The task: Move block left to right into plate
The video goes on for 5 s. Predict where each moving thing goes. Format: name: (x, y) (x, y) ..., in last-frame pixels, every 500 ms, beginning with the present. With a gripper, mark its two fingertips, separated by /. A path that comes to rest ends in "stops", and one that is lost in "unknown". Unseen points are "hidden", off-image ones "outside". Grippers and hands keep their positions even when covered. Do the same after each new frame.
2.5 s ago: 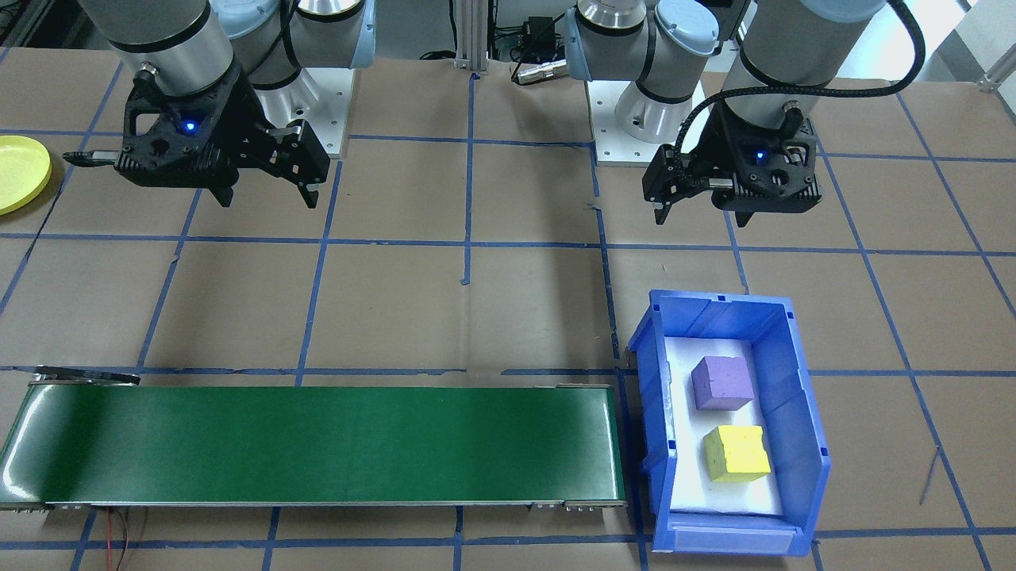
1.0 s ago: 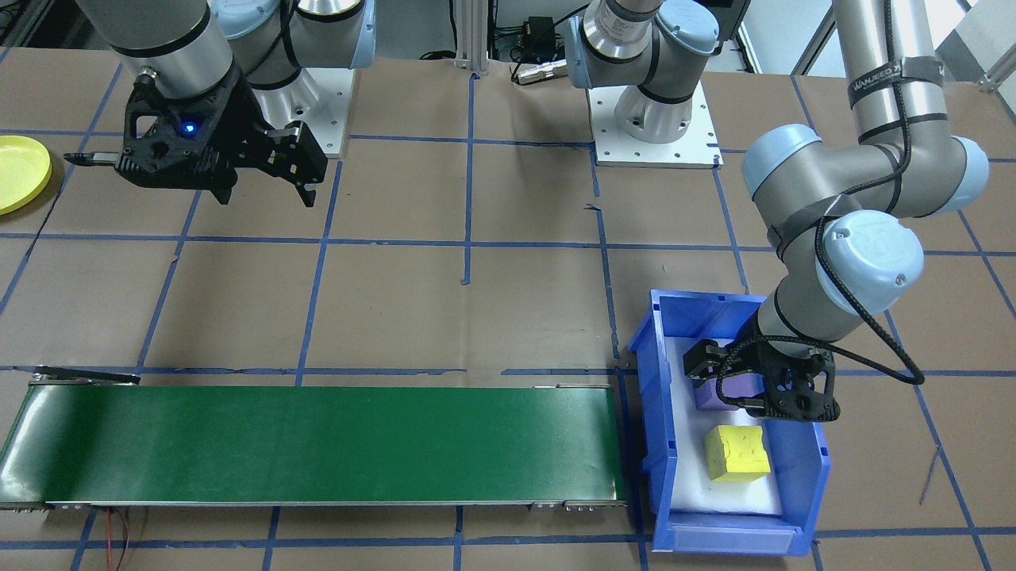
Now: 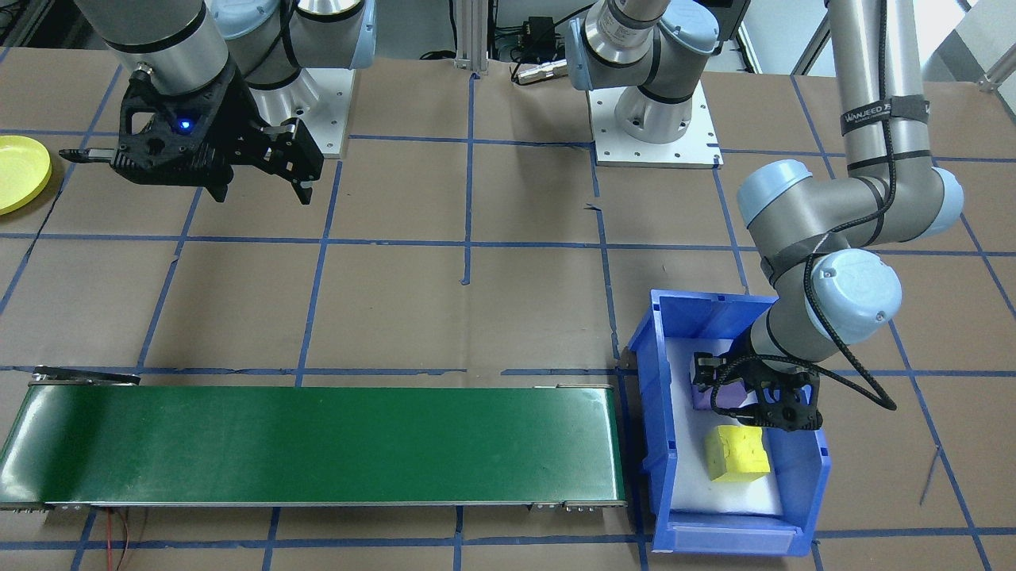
purple block: (722, 382) (728, 374) (707, 381) (674, 396) (616, 425) (583, 438) (568, 441) (546, 442) (520, 441) (495, 441) (470, 441)
right gripper: (698, 393)/(759, 404) (712, 383)/(767, 393) (692, 386)/(754, 395) (658, 396)/(725, 405) (593, 423)/(654, 434) (561, 432)/(621, 444) (552, 428)/(614, 440) (601, 425)/(670, 440) (676, 424)/(754, 441) (686, 432)/(759, 452) (695, 440)/(765, 462)

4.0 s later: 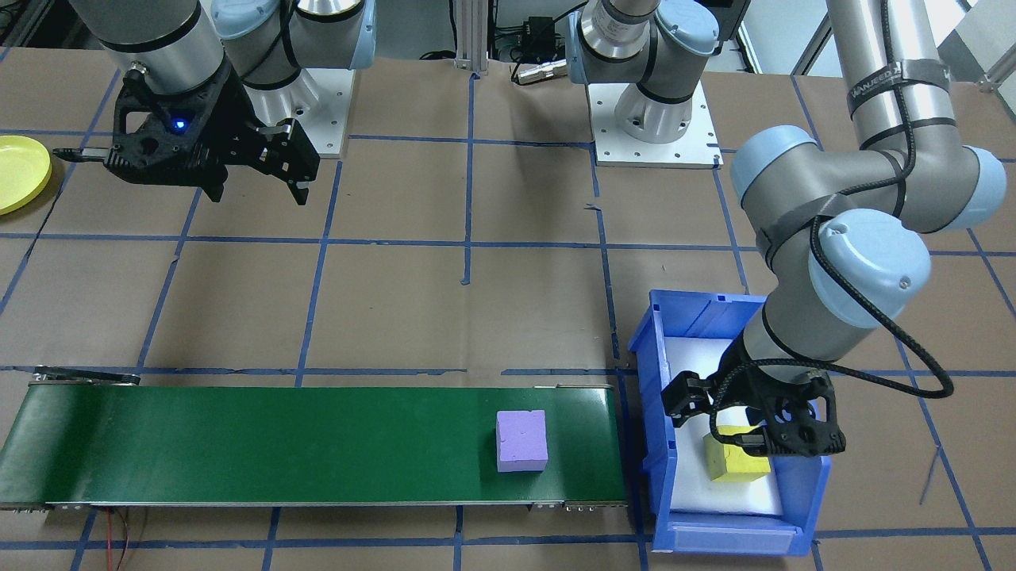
purple block: (521, 441) (496, 441) (470, 441) (445, 441) (419, 441) (392, 441) (367, 441) (342, 441) (317, 441) (291, 441) (266, 441)
yellow block: (737, 452) (737, 452) (737, 452) (737, 452) (737, 452) (735, 451) (712, 429) (688, 408) (664, 387) (606, 404) (552, 418)
left gripper: (216, 201)/(302, 203) (216, 200)/(302, 203) (217, 199)/(303, 202) (218, 198)/(303, 201) (216, 198)/(302, 201) (214, 198)/(300, 201) (213, 194)/(299, 199) (212, 191)/(298, 196) (211, 187)/(297, 193) (204, 184)/(291, 190) (198, 183)/(286, 189)
right gripper: (676, 424)/(754, 441) (686, 432)/(759, 451) (695, 440)/(765, 462) (705, 449)/(770, 472) (704, 449)/(769, 473) (702, 448)/(767, 471) (684, 425)/(748, 443) (666, 402)/(730, 416) (646, 380)/(710, 389) (582, 397)/(644, 408) (525, 408)/(588, 420)

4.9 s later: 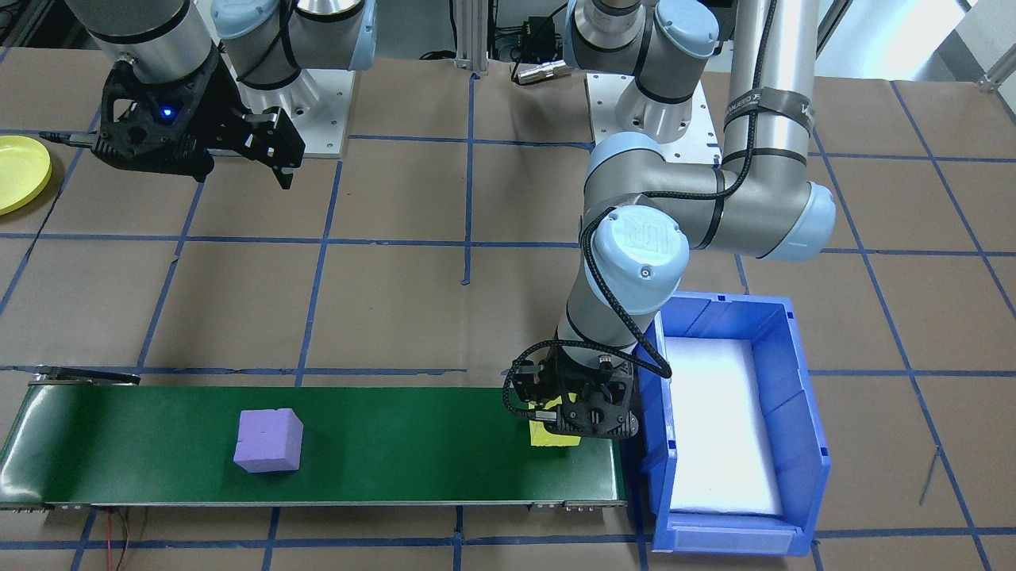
purple block: (268, 441) (242, 440) (215, 440) (188, 439) (163, 439) (137, 439) hidden hidden hidden hidden hidden
yellow block: (554, 419) (539, 416) (524, 413) (508, 411) (484, 411) (460, 411) (436, 411) (412, 411) (386, 411) (360, 411) (335, 411)
left gripper: (198, 181)/(286, 187) (199, 205)/(284, 203) (200, 229)/(283, 220) (200, 253)/(281, 236) (141, 330)/(223, 314) (80, 407)/(163, 394) outside outside outside outside outside
right gripper: (524, 412)/(586, 425) (536, 368)/(604, 378) (549, 323)/(622, 332) (562, 279)/(641, 285) (622, 237)/(702, 244) (684, 195)/(764, 203) (700, 198)/(780, 204) (701, 213)/(784, 218) (689, 218)/(771, 224) (674, 221)/(755, 229) (658, 223)/(739, 234)

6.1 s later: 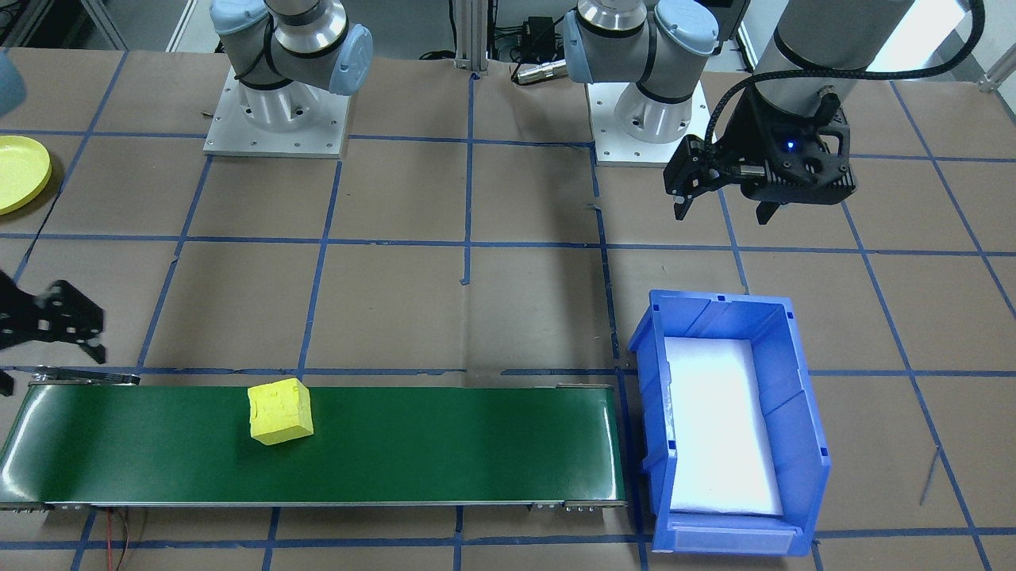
yellow block: (279, 411) (253, 411) (229, 413) (161, 414) (95, 414) hidden hidden hidden (2, 181) stops
left gripper: (8, 393)/(100, 360) (135, 427)/(214, 393) (171, 435)/(244, 402) (111, 432)/(185, 403) (41, 428)/(119, 403) outside outside outside outside outside outside

